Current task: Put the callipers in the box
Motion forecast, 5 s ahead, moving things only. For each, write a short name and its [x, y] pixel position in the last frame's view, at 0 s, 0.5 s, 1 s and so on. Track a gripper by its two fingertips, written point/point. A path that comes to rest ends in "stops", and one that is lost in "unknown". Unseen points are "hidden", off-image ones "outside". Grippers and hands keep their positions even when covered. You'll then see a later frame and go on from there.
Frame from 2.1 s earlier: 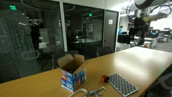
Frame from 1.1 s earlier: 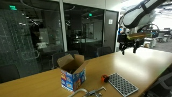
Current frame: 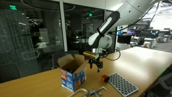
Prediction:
metal callipers: [94, 92] [94, 92] [94, 92] [94, 92] [94, 92] [94, 92] [94, 92] [96, 91] [97, 85] [99, 72] [107, 56]
gripper: [98, 72]/[91, 69] [92, 83]/[88, 77] [93, 90]/[90, 84] [92, 92]/[88, 86] [92, 93]/[87, 87] [92, 95]/[87, 89] [92, 96]/[87, 91] [91, 95]/[88, 92] [92, 90]/[89, 88] [96, 75]/[93, 74] [107, 60]/[103, 61]

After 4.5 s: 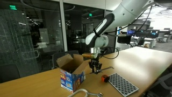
metal callipers: [99, 71] [107, 55] [99, 41] [88, 44] [79, 47] [74, 47] [73, 53] [72, 56] [70, 58] [64, 58] [64, 63]
gripper: [97, 74]/[93, 73] [108, 58]/[103, 59] [100, 41]/[96, 42] [87, 45]/[84, 45] [79, 48]/[77, 47] [74, 48]/[71, 46] [72, 55]/[69, 53] [72, 58]/[69, 57] [69, 60]/[66, 58] [64, 60]/[61, 58] [63, 59]/[59, 57]

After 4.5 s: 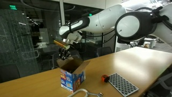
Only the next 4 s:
metal callipers: [64, 58] [65, 63] [65, 67] [65, 69] stops
gripper: [64, 60]/[61, 58] [63, 59]/[59, 57] [66, 58]/[60, 55] [69, 55]/[62, 52] [77, 46]/[68, 44] [87, 44]/[76, 43] [98, 48]/[88, 47] [114, 54]/[104, 53] [131, 58]/[120, 57]

